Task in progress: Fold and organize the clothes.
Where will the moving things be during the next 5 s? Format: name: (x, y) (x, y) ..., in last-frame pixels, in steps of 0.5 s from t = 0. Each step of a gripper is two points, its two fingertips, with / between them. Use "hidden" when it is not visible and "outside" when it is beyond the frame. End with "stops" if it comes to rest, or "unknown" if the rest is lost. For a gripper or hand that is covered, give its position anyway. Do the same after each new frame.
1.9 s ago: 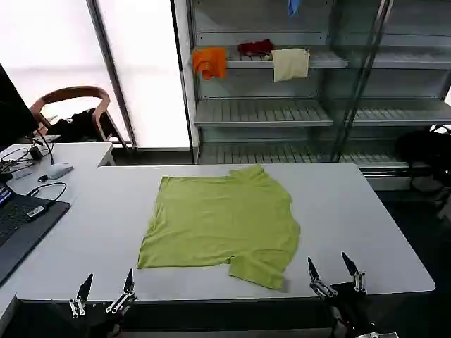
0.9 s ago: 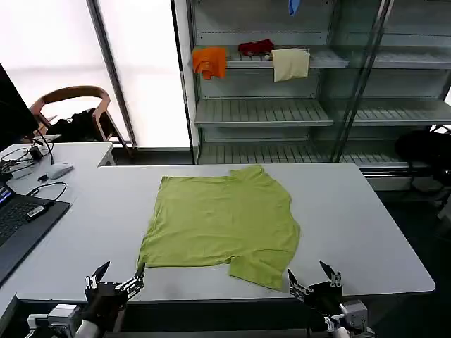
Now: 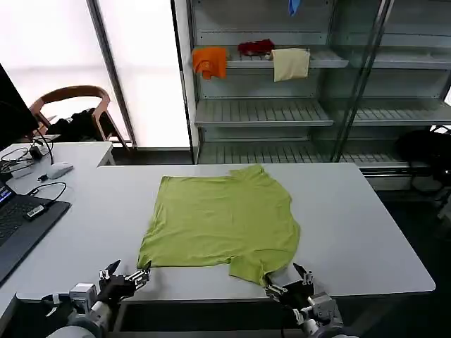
green T-shirt: (222, 223) (222, 223) (222, 223) (222, 222) (222, 221) (221, 220) (222, 215) (223, 209) (223, 204) stops
robot's left gripper: (124, 260)/(150, 261) (129, 262)/(155, 263) (130, 258)/(157, 260) (132, 260)/(151, 260) (145, 263)/(145, 263) (142, 254)/(142, 254) (143, 237)/(143, 237) (153, 218)/(153, 218) (156, 210)/(156, 210) (143, 211)/(166, 210) (134, 213)/(158, 213)
robot's right gripper: (264, 271)/(288, 262) (263, 276)/(288, 266) (262, 275)/(287, 266) (268, 268)/(273, 267) (269, 267)/(269, 267) (273, 260)/(273, 260) (277, 238)/(277, 238) (271, 212)/(271, 212) (271, 205)/(271, 205) (260, 207)/(281, 198) (270, 208)/(292, 200)

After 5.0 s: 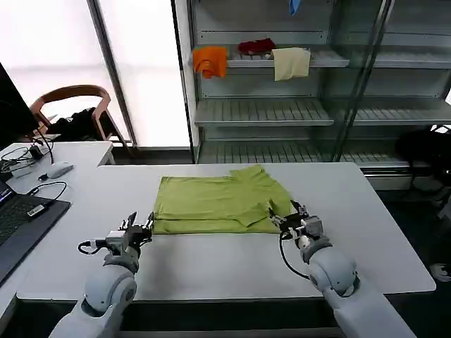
green T-shirt: (223, 204) (223, 204) (223, 204) (223, 204) (223, 204) (223, 205) (218, 217) (212, 240) (211, 248) (210, 253) (210, 253)
robot's left gripper: (134, 213)/(158, 213) (132, 220)/(157, 219) (135, 223)/(158, 222) (148, 227)/(159, 227) (156, 230)/(157, 230) (153, 229)/(153, 229) (142, 240)/(142, 240) (129, 268)/(129, 268) (108, 291)/(139, 287) (92, 286)/(126, 282) (101, 242)/(133, 240)
robot's right gripper: (270, 208)/(292, 200) (278, 223)/(300, 216) (279, 226)/(299, 220) (283, 226)/(296, 222) (289, 224)/(290, 223) (291, 223)/(291, 223) (290, 236)/(290, 236) (290, 263)/(290, 263) (279, 290)/(302, 276) (288, 277)/(313, 264) (283, 227)/(307, 217)

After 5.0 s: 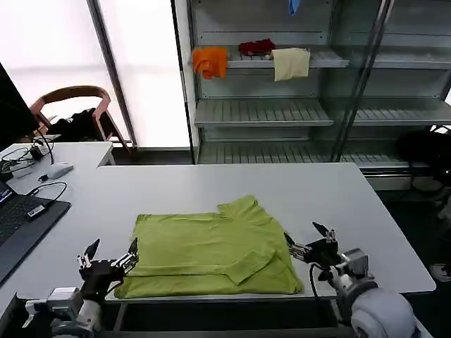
green T-shirt: (210, 253) (210, 253) (210, 253) (210, 252) (211, 251) (211, 249) (211, 248) (211, 252) (212, 259) stops
robot's left gripper: (101, 242)/(133, 240) (123, 225)/(149, 224) (129, 217)/(152, 217) (131, 216)/(152, 215) (144, 217)/(144, 217) (146, 215)/(146, 215) (141, 207)/(141, 207) (135, 218)/(135, 218) (138, 237)/(138, 237) (138, 246)/(138, 246) (125, 253)/(149, 257)
robot's right gripper: (283, 227)/(307, 217) (251, 200)/(272, 192) (242, 197)/(260, 189) (239, 203)/(254, 195) (248, 202)/(248, 202) (246, 200)/(246, 200) (246, 197)/(246, 197) (252, 204)/(252, 204) (254, 223)/(254, 223) (255, 238)/(256, 238) (253, 246)/(275, 236)

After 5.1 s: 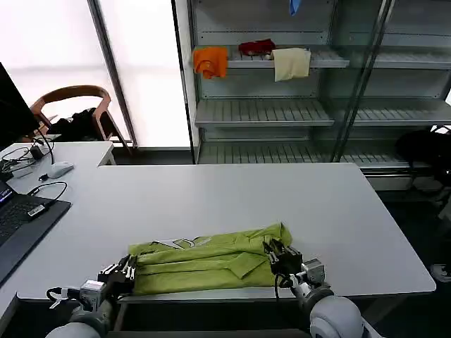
green T-shirt: (213, 263) (213, 263) (213, 263) (213, 263) (213, 263) (214, 263) (213, 261) (159, 256) (147, 254) (163, 256) (164, 257)
robot's left gripper: (122, 254)/(148, 258) (109, 256)/(137, 263) (107, 246)/(137, 248) (113, 255)/(141, 250) (123, 266)/(149, 259) (141, 263)/(141, 263) (141, 256)/(141, 256) (92, 239)/(92, 239) (89, 216)/(89, 216) (170, 235)/(170, 235) (174, 237)/(200, 243)
robot's right gripper: (256, 244)/(279, 236) (288, 234)/(314, 230) (291, 224)/(318, 220) (312, 232)/(341, 229) (321, 236)/(350, 233) (321, 239)/(350, 235) (319, 237)/(348, 233) (311, 235)/(339, 230) (307, 235)/(335, 231) (304, 237)/(332, 232) (301, 238)/(328, 233)

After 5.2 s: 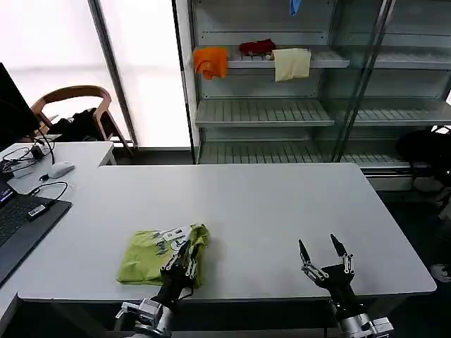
green T-shirt: (164, 257) (165, 257) (165, 257) (166, 257) (167, 257) (168, 256) (151, 251) (112, 239) (92, 226) (140, 230) (172, 233)
robot's left gripper: (180, 240)/(206, 247) (184, 224)/(213, 233) (122, 234)/(150, 235) (116, 248)/(140, 245) (129, 252)/(148, 249) (145, 251)/(145, 251) (134, 244)/(134, 244) (74, 213)/(74, 213) (96, 206)/(96, 206) (163, 221)/(163, 221) (190, 214)/(213, 225)
robot's right gripper: (300, 239)/(327, 233) (296, 237)/(324, 231) (298, 235)/(325, 229) (296, 236)/(323, 230) (295, 237)/(322, 230) (294, 237)/(321, 231) (291, 235)/(318, 229) (289, 233)/(316, 227) (292, 235)/(319, 229) (287, 236)/(314, 230) (277, 232)/(304, 225)

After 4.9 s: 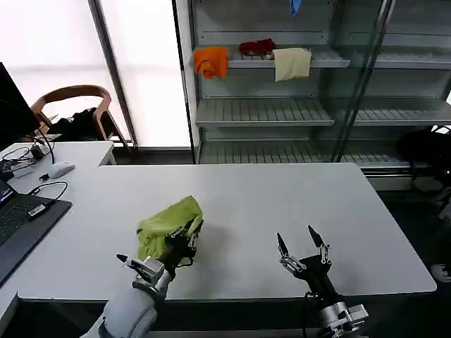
green T-shirt: (168, 231) (187, 239) (187, 239) (186, 239) (186, 239) (187, 239) (187, 239) (188, 238) (193, 237) (210, 235) (228, 237)
robot's left gripper: (184, 219)/(207, 231) (194, 185)/(221, 195) (163, 194)/(192, 204) (152, 212)/(181, 221) (148, 218)/(177, 226) (146, 221)/(175, 229) (150, 225)/(178, 233) (149, 226)/(178, 235) (152, 227)/(181, 236) (153, 229)/(182, 238) (157, 235)/(186, 244)
robot's right gripper: (279, 232)/(306, 225) (268, 230)/(294, 222) (242, 222)/(265, 214) (215, 222)/(236, 211) (210, 218)/(230, 207) (212, 219)/(231, 208) (214, 227)/(235, 216) (222, 229)/(222, 229) (224, 230)/(224, 230) (239, 220)/(239, 220) (254, 226)/(278, 222)

